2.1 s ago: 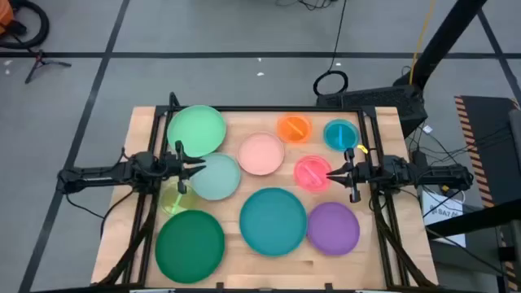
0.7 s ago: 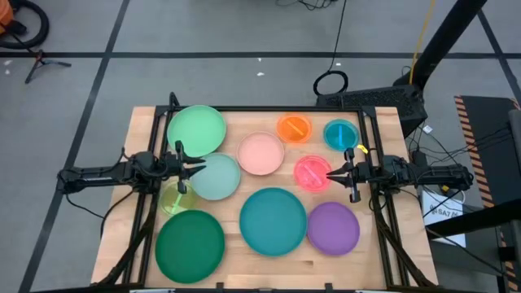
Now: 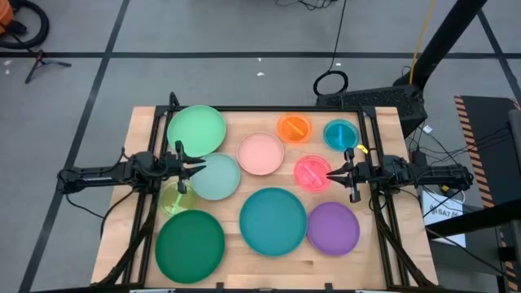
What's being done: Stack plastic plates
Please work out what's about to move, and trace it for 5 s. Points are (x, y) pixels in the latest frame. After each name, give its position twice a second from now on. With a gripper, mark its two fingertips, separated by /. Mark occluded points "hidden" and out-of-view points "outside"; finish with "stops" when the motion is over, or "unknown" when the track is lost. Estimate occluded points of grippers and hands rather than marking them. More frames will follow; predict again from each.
robot's left gripper: (206, 163)/(206, 168) (206, 163)/(206, 168) (203, 158)/(203, 163) (197, 145)/(197, 149) (190, 135)/(192, 139) (182, 127)/(184, 132) stops
robot's right gripper: (326, 178)/(326, 176) (326, 166)/(326, 165) (327, 162)/(327, 161) (322, 155)/(323, 154) (307, 143)/(308, 142) (277, 128)/(278, 126) (242, 119)/(243, 117) (222, 113)/(224, 112) (226, 118)/(227, 117) (225, 125)/(230, 123) (222, 131)/(229, 127)

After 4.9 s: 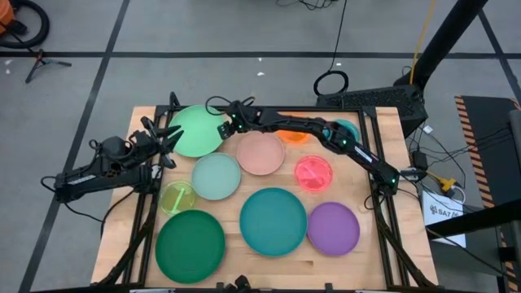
light green plate: (196, 131) (196, 131) (196, 131) (196, 131) (196, 131) (196, 132) (193, 138) (190, 142) (193, 145) (211, 160) (236, 184)
small pale blue plate: (215, 177) (215, 177) (215, 177) (215, 177) (215, 177) (216, 178) (219, 183) (223, 188) stops
robot's right gripper: (223, 128)/(231, 125) (223, 134)/(230, 131) (222, 137)/(230, 135) (221, 137)/(229, 135) (218, 136)/(226, 134) (219, 136)/(225, 135) (221, 136)/(223, 135) (215, 130)/(215, 130) (210, 123)/(211, 123) (249, 137)/(249, 136) (266, 188)/(266, 187)

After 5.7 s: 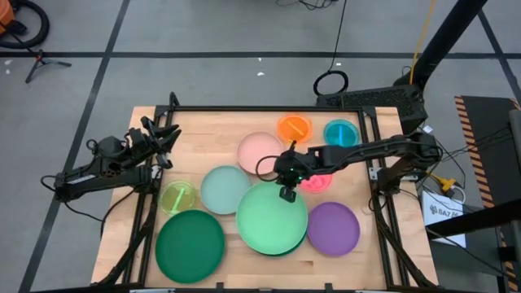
robot's left gripper: (180, 126)/(182, 130) (179, 125)/(181, 129) (178, 124)/(180, 129) (178, 124)/(180, 129) (178, 124)/(180, 129) (177, 124)/(180, 128) (180, 132)/(180, 137) (196, 145)/(196, 150) (220, 170)/(218, 174) (224, 188)/(222, 192) (223, 194)/(222, 198)
robot's right gripper: (276, 183)/(276, 182) (276, 183)/(277, 182) (276, 184)/(277, 182) (276, 186)/(278, 179) (275, 184)/(277, 178) (268, 186)/(270, 179) (268, 205)/(268, 197) (269, 213)/(268, 206) (268, 207)/(267, 200) (275, 198)/(274, 190) (288, 183)/(288, 175)

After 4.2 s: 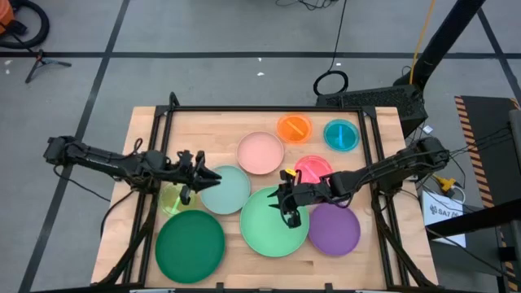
robot's left gripper: (222, 180)/(220, 185) (224, 191)/(223, 196) (225, 196)/(223, 201) (227, 206)/(227, 211) (203, 219)/(202, 224) (194, 209)/(194, 215) (195, 203)/(194, 214) (197, 206)/(197, 217) (198, 210)/(197, 220) (196, 215)/(196, 218) (195, 218)/(195, 220)
robot's right gripper: (269, 203)/(268, 196) (282, 191)/(281, 183) (288, 180)/(289, 172) stops

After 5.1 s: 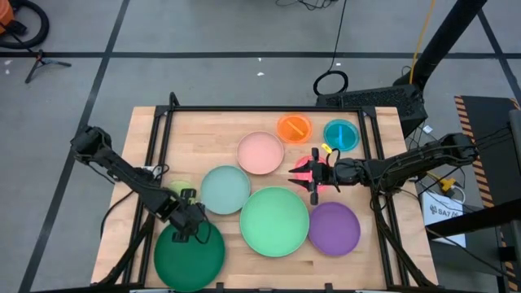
dark green plate: (189, 255) (190, 251) (194, 251) (197, 250) stops
robot's left gripper: (195, 218)/(195, 220) (197, 214)/(196, 216) (207, 205)/(207, 207) (209, 199)/(209, 202) (205, 219)/(205, 221) (199, 223)/(199, 225) (198, 211)/(200, 221) (200, 209)/(201, 218) (201, 210)/(202, 216) (200, 213)/(200, 214) (197, 215)/(197, 216)

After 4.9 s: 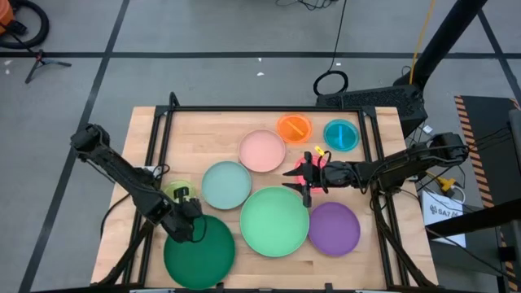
dark green plate: (199, 251) (204, 245) (230, 224) (251, 210) (262, 212) (265, 214) (269, 217) (273, 220) stops
robot's left gripper: (197, 215)/(197, 216) (195, 212)/(195, 212) (214, 186)/(214, 186) (232, 182)/(232, 182) (242, 183)/(242, 183) (244, 187)/(245, 188) (244, 186)/(246, 189) (243, 182)/(246, 189) (224, 148)/(227, 155) (202, 136)/(207, 143) (196, 133)/(201, 139)
robot's right gripper: (282, 183)/(283, 175) (281, 182)/(282, 174) (283, 181)/(284, 172) (296, 177)/(296, 168) (297, 179)/(297, 170) (297, 178)/(297, 170) (297, 178)/(297, 169) (297, 177)/(297, 169) (285, 177)/(286, 169) (278, 158)/(284, 154) (278, 146)/(284, 144)

